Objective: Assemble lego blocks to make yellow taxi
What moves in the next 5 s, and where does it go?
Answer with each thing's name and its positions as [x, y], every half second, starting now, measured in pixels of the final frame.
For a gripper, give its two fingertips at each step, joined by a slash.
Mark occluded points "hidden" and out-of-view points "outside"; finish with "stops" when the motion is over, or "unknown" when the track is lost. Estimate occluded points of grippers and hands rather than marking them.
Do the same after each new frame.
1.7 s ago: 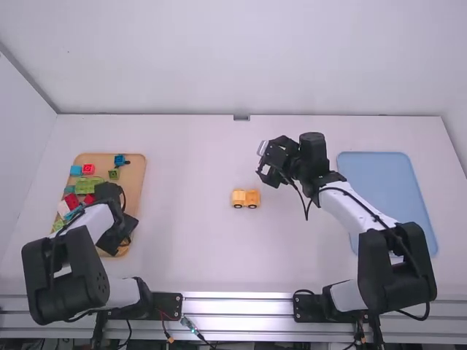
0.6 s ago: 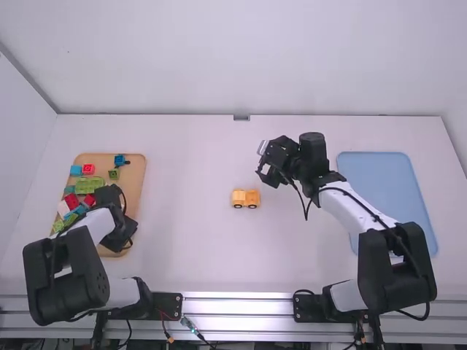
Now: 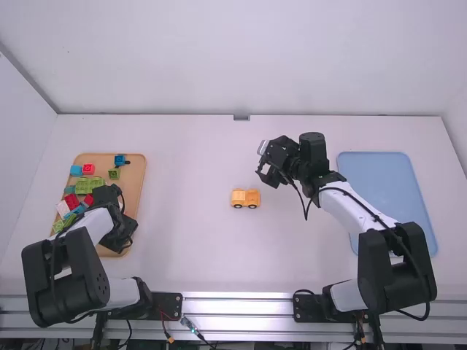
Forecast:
small yellow lego brick: hidden hidden hidden hidden hidden hidden hidden [216, 151] [231, 160] [236, 172] [235, 177]
robot's left gripper: [120, 246]/[130, 232] [124, 242]/[131, 226] [127, 237]/[133, 224] [128, 234]/[132, 226] [129, 228]/[133, 220] [140, 195]/[145, 189] [171, 155]/[176, 156] [220, 149]/[223, 155] [234, 162]/[235, 168] [238, 173]/[239, 179] [237, 176]/[239, 183]
robot's right gripper: [257, 170]/[269, 142] [257, 171]/[269, 143] [257, 172]/[269, 144] [257, 172]/[269, 144] [257, 172]/[269, 144] [250, 176]/[261, 147] [243, 155]/[261, 130] [240, 160]/[246, 132] [245, 168]/[250, 153] [241, 178]/[245, 160] [241, 186]/[243, 165]

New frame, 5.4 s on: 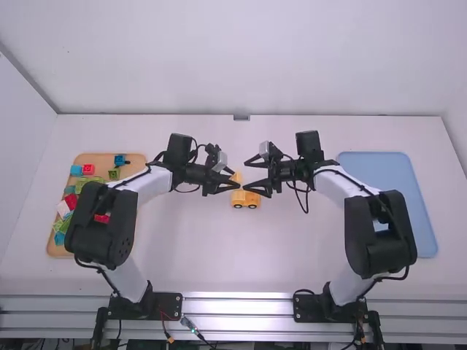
small yellow lego brick: [236, 178] [236, 176] [236, 175] [237, 174] [238, 167] [239, 160] [239, 159] [240, 159] [240, 155] [238, 158] [245, 156]
robot's left gripper: [240, 178]/[240, 185] [240, 173]/[240, 181] [240, 175]/[240, 183] [241, 174]/[241, 181] [243, 166]/[243, 174] [244, 157]/[244, 165] [244, 159]/[244, 167] [244, 159]/[244, 167] [244, 154]/[244, 162] [245, 144]/[245, 169] [242, 158]/[244, 181]
robot's right gripper: [244, 187]/[245, 164] [238, 186]/[238, 168] [238, 182]/[238, 169] [238, 181]/[238, 169] [237, 173]/[237, 160] [236, 164]/[235, 152] [236, 164]/[236, 153] [236, 163]/[236, 154] [236, 158]/[236, 149] [235, 158]/[234, 149] [238, 154]/[239, 146]

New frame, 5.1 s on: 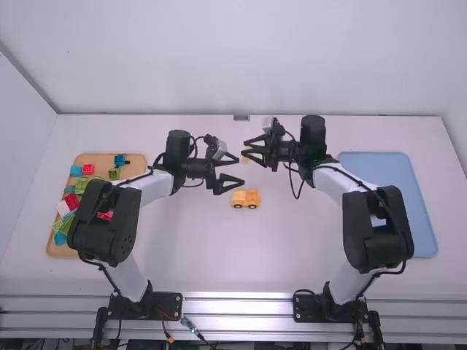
small yellow lego brick: [247, 155] [266, 176] [276, 199] [282, 203] [284, 202] [284, 200] [284, 200] [282, 201] [282, 201] [282, 200] [278, 200]
robot's left gripper: [240, 160]/[244, 182] [228, 156]/[240, 177] [207, 152]/[222, 169] [207, 152]/[220, 169] [207, 152]/[220, 170] [202, 153]/[218, 168] [217, 165]/[223, 190] [233, 171]/[233, 198] [233, 171]/[233, 198] [234, 171]/[234, 198] [239, 173]/[238, 201]
robot's right gripper: [242, 151]/[244, 144] [258, 172]/[263, 168] [268, 197]/[271, 190] [272, 202]/[273, 194] [269, 206]/[276, 184] [260, 194]/[269, 169] [269, 189]/[280, 165] [266, 205]/[276, 181] [275, 206]/[289, 189] [279, 205]/[285, 197] [277, 204]/[281, 198]

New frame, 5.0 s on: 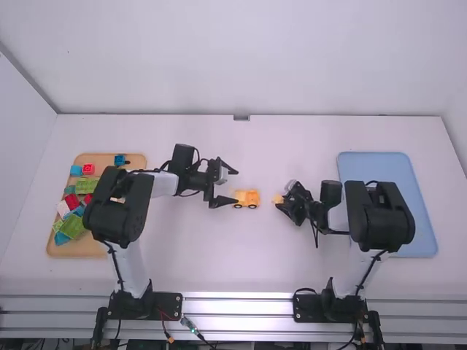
small yellow lego brick: [278, 200] [271, 194] [259, 197] [252, 199] [252, 202] [251, 204] [251, 206] [252, 207] [253, 208] [254, 207] [255, 203]
yellow lego car with wheels: [246, 198] [246, 198] [246, 201] [247, 203] [246, 205] [246, 207] [246, 209] [247, 210] [248, 210] [248, 209] [249, 206]
robot's left gripper: [239, 173]/[238, 201] [245, 186]/[245, 212] [245, 192]/[245, 207] [245, 198]/[244, 213] stops
robot's right gripper: [277, 204]/[281, 198] [268, 198]/[270, 192] [255, 200]/[256, 193] [254, 205]/[255, 198] [252, 209]/[252, 201] [252, 210]/[252, 203] [252, 212]/[253, 200] [250, 200]/[250, 196] [247, 200]/[247, 200] [253, 194]/[253, 194] [253, 203]/[255, 189]

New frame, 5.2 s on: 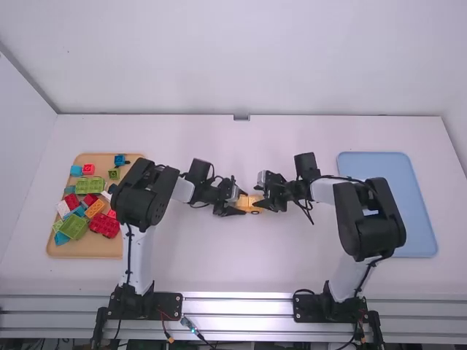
robot's right gripper: [253, 203]/[254, 189] [250, 206]/[250, 194] [252, 202]/[253, 194] [250, 206]/[251, 198] [250, 207]/[251, 198] [248, 209]/[249, 199] [251, 194]/[251, 191] [252, 200]/[252, 200] [249, 193]/[250, 182] [259, 209]/[260, 193] [257, 209]/[258, 194]

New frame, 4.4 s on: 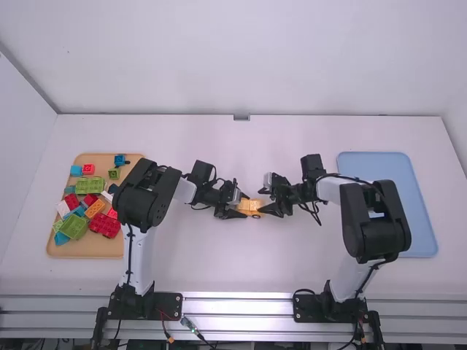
robot's right gripper: [258, 209]/[259, 193] [256, 209]/[258, 194] [257, 206]/[259, 195] [257, 204]/[258, 196] [257, 204]/[258, 197] [257, 208]/[258, 201] [257, 210]/[258, 200] [253, 211]/[255, 195] [252, 209]/[253, 195] [251, 210]/[251, 199] [252, 208]/[252, 200]

